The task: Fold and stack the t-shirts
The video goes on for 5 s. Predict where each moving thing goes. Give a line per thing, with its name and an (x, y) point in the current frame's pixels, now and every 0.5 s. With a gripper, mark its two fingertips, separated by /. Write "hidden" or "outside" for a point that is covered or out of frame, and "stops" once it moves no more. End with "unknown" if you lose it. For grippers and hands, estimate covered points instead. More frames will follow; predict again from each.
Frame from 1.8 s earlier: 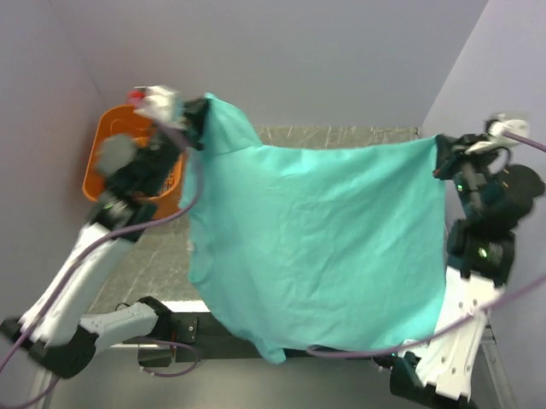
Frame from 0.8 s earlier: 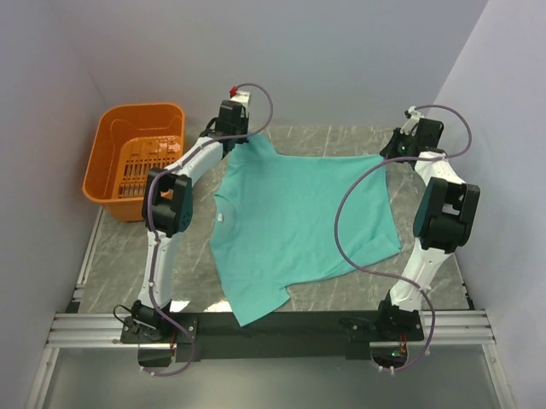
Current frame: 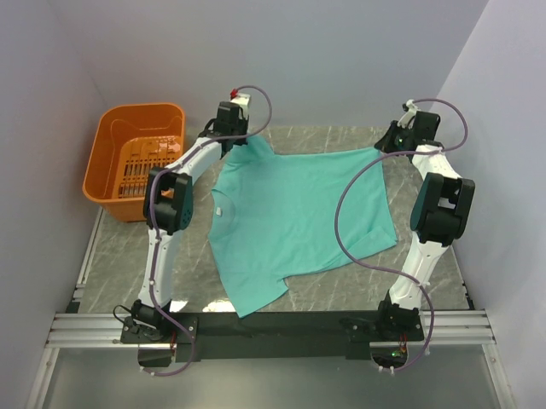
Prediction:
teal t-shirt: (293, 214) (293, 216) (293, 219) (293, 221) (293, 223) (293, 225) (293, 227) stops
robot's left gripper: (244, 136)/(244, 136) (241, 142)/(241, 142) (239, 161)/(239, 161) (241, 162)/(241, 162) (243, 168)/(243, 168) (243, 174)/(243, 174) (242, 177)/(242, 177) (243, 181)/(243, 181) (243, 185)/(243, 185) (243, 189)/(243, 189) (243, 193)/(243, 193)
robot's right gripper: (376, 146)/(376, 146) (377, 158)/(377, 158) (378, 162)/(378, 162) (379, 163)/(379, 163) (380, 156)/(380, 156) (376, 158)/(376, 158) (376, 160)/(376, 160) (376, 163)/(376, 163) (376, 164)/(376, 164) (376, 167)/(377, 167) (381, 164)/(395, 168)

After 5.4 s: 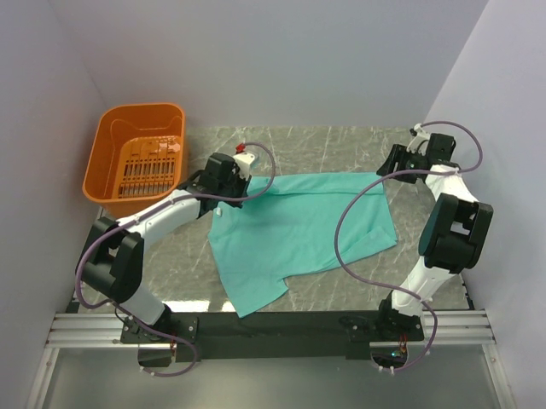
robot's left gripper: (246, 197)/(246, 197) (238, 197)/(250, 203) (222, 182)/(244, 182) (245, 192)/(252, 192) (264, 200)/(265, 200) (260, 195)/(280, 202) (222, 224)/(245, 225) (215, 263)/(232, 252) (215, 268)/(233, 256) (222, 282)/(237, 271) (233, 315)/(248, 305)
robot's right gripper: (378, 172)/(391, 175) (377, 176)/(390, 179) (377, 176)/(391, 178) (369, 189)/(381, 187) (367, 190)/(379, 188) (373, 191)/(384, 189) (374, 252)/(379, 238) (380, 232)/(386, 221) (377, 232)/(379, 230) stops

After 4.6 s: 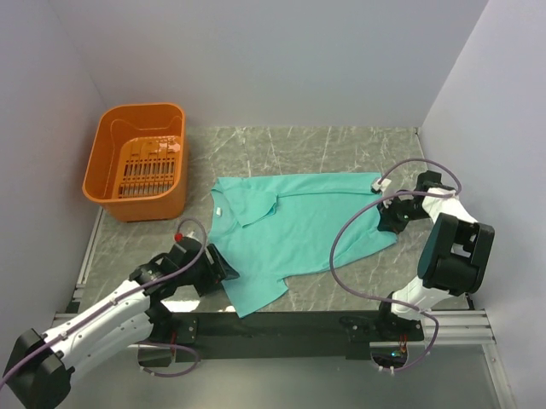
teal t-shirt: (291, 230) (291, 230) (293, 227) (297, 220) (300, 213) (300, 210) (301, 208) stops
robot's left gripper: (222, 286)/(238, 274) (235, 316)/(250, 306) (246, 307)/(246, 307) (233, 253)/(233, 253) (229, 212)/(229, 212) (228, 200)/(228, 200) (228, 188)/(228, 188) (233, 179)/(233, 179) (235, 176)/(235, 176) (236, 179)/(236, 179) (232, 181)/(244, 170)
robot's right gripper: (378, 228)/(378, 228) (376, 229)/(376, 229) (377, 229)/(377, 229) (382, 218)/(382, 218) (384, 214)/(384, 214) (385, 211)/(385, 211) (389, 205)/(389, 205) stops

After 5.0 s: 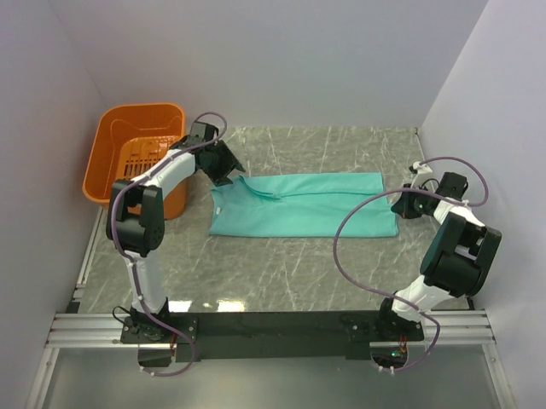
robot's left gripper: (232, 182)/(244, 171) (218, 199)/(233, 190) (208, 233)/(223, 225) (214, 235)/(227, 229) (209, 228)/(222, 223) (218, 231)/(218, 231) (215, 246)/(218, 245) (202, 235)/(217, 226) (196, 235)/(210, 226) (197, 236)/(212, 227) (211, 238)/(225, 231)
robot's right gripper: (392, 208)/(392, 208) (394, 204)/(394, 204) (397, 197)/(405, 197) (389, 212)/(396, 210) (389, 216)/(397, 214) (390, 221)/(398, 220) (386, 214)/(392, 213) (276, 214)/(276, 214) (258, 211)/(258, 211) (274, 186)/(280, 180) (312, 186)/(317, 179)

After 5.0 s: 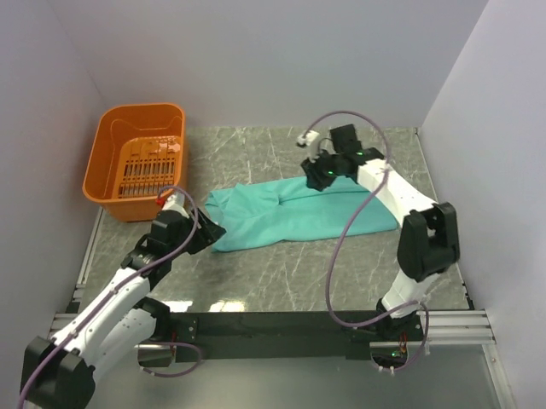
teal t-shirt: (301, 210) (301, 210) (301, 210) (301, 210) (301, 210) (301, 210) (301, 210) (308, 204) (318, 194) stops
robot's left gripper: (210, 238)/(224, 230) (212, 234)/(228, 225) (211, 251)/(223, 240) (209, 249)/(221, 237) (209, 251)/(222, 239) (209, 250)/(222, 239) (209, 251)/(221, 239) (209, 251)/(221, 239) (209, 251)/(222, 239) (216, 244)/(228, 233) (258, 191)/(259, 190)
robot's right gripper: (308, 185)/(313, 179) (357, 171)/(371, 167) (324, 196)/(330, 182) (267, 192)/(273, 180) (260, 193)/(269, 182) (258, 195)/(264, 188) (261, 190)/(261, 190) (268, 175)/(268, 175) (303, 154)/(303, 154) (316, 148)/(316, 148) (347, 164)/(347, 164)

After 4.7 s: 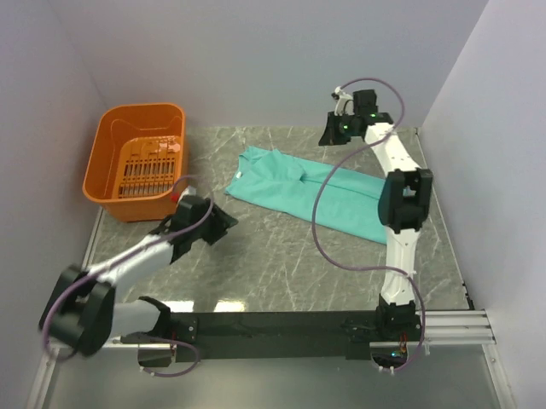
teal t-shirt: (318, 193) (311, 193) (304, 193) (297, 192) (291, 189) (291, 188) (303, 196) (314, 205) (317, 209) (312, 207) (302, 204)
robot's left gripper: (226, 231)/(236, 221) (267, 186)/(267, 186) (265, 194)/(265, 194) (240, 188)/(240, 188) (235, 175)/(245, 170) (214, 166)/(232, 159) (213, 204)/(230, 196) (256, 230)/(272, 223) (290, 222)/(297, 218) (283, 207)/(283, 207) (256, 191)/(256, 191)
robot's right gripper: (319, 144)/(319, 144) (358, 185)/(358, 185) (372, 187)/(372, 187) (371, 192)/(371, 192) (346, 188)/(346, 188) (346, 191)/(346, 191) (360, 197)/(360, 197) (375, 224)/(375, 224) (378, 198)/(379, 197) (368, 205)/(369, 205) (369, 204)/(370, 204)

